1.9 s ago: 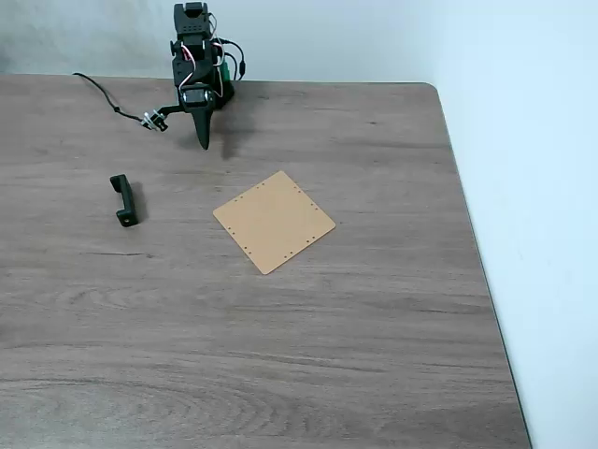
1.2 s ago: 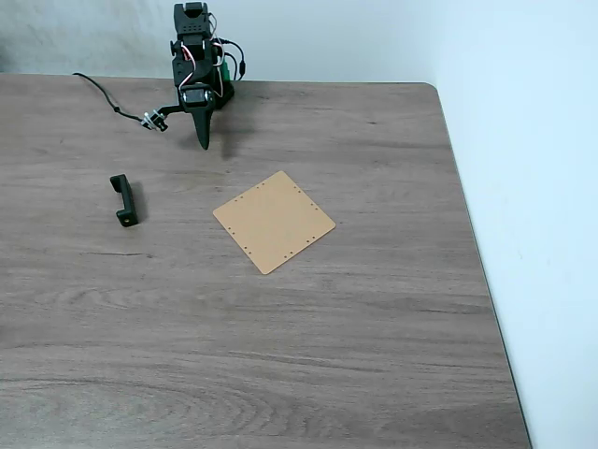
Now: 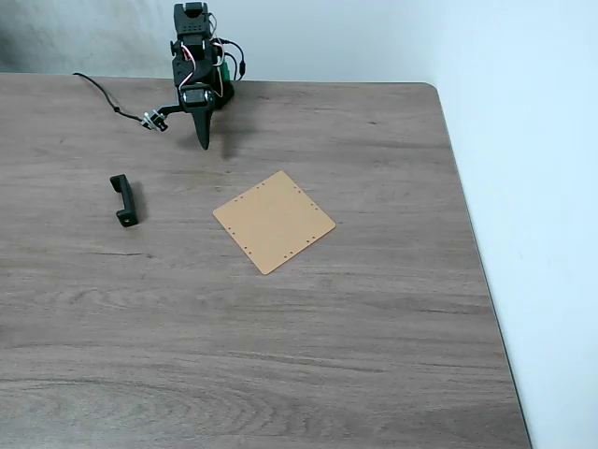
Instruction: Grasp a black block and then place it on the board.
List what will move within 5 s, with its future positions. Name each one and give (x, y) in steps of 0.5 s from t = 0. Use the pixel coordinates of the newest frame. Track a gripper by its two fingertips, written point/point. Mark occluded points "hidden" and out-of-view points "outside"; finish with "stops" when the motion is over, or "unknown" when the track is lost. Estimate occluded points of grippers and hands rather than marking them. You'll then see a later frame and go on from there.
gripper: (205, 152)/(205, 152) (205, 152)/(205, 152) (204, 152)/(204, 152) (202, 152)/(202, 152) (186, 147)/(186, 147) (159, 162)/(164, 163) (136, 173)/(149, 176) (124, 180)/(142, 182) (112, 185)/(129, 187) (107, 187)/(125, 188) (106, 191)/(123, 191)

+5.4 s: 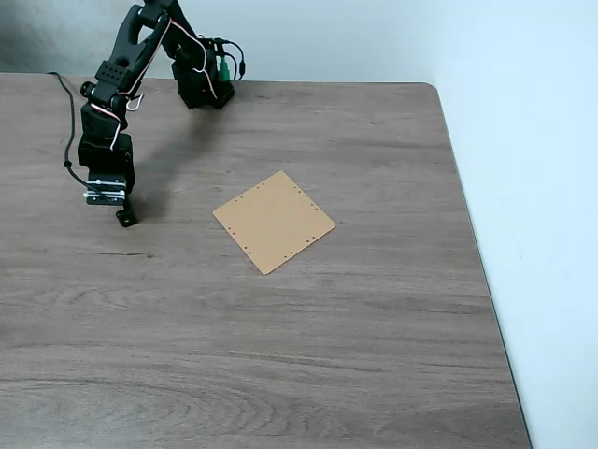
black handle-shaped block: (124, 200) (110, 203) (110, 201) (163, 192) (197, 193) (224, 198) (252, 202) (261, 206) stops
gripper: (106, 195)/(121, 195) (105, 199)/(106, 199) (109, 198)/(109, 198) (164, 189)/(164, 189) (237, 185)/(237, 185) (264, 191)/(264, 191) (267, 201)/(267, 201) (270, 204)/(271, 205) (262, 209)/(276, 210) (233, 189)/(233, 189) (203, 153)/(203, 153)

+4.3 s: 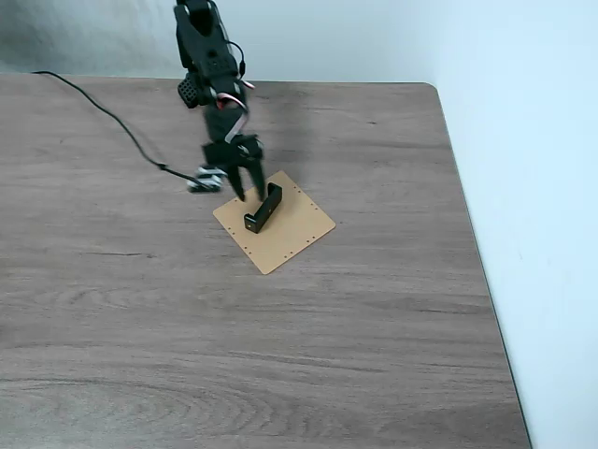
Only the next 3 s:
gripper: (247, 206)/(259, 205) (212, 165)/(212, 165) (204, 144)/(204, 144) (209, 151)/(209, 151) stops

